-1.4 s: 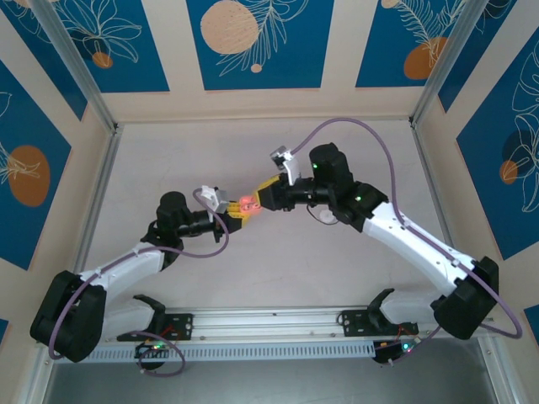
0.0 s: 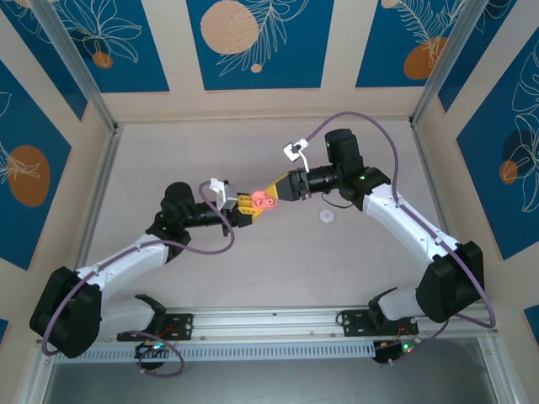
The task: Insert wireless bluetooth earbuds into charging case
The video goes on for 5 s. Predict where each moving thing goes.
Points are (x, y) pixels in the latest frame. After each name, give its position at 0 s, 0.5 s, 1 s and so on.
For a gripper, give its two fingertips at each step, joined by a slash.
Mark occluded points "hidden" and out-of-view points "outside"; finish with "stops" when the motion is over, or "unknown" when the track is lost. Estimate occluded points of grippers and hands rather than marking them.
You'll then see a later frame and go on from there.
pink charging case: (263, 200) (262, 200) (262, 200) (271, 198) (282, 196) (293, 195) (301, 200) (305, 207) (303, 213) (299, 217) (297, 218)
robot's left gripper: (261, 204)/(262, 209) (261, 204)/(262, 208) (261, 203)/(262, 208) (261, 204)/(262, 208) (264, 198)/(265, 201) (287, 197)/(289, 198) (304, 206)/(307, 206) (305, 209)/(308, 209) (303, 216)/(306, 215) (297, 220)/(303, 218) (283, 223)/(298, 220)
robot's right gripper: (267, 186)/(270, 184) (276, 183)/(279, 180) (266, 189)/(271, 186) (271, 189)/(274, 186) (295, 178)/(300, 178) (330, 184)/(336, 187) (339, 194)/(344, 198) (343, 193)/(348, 198) (342, 197)/(346, 201) stops

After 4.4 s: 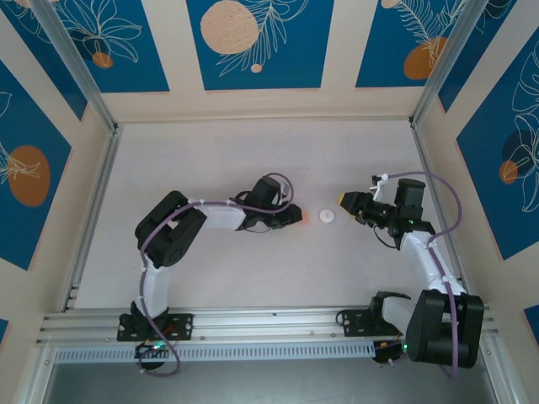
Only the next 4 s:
robot's left gripper: (299, 220)/(303, 218) (287, 223)/(299, 220) (262, 210)/(283, 211) (176, 197)/(208, 196) (149, 216)/(180, 214) (156, 193)/(185, 193) stops
robot's right gripper: (342, 197)/(347, 202) (343, 198)/(347, 202) (345, 198)/(353, 205) (353, 193)/(374, 203) (361, 191)/(387, 196) (356, 184)/(380, 187) (343, 186)/(368, 187) stops

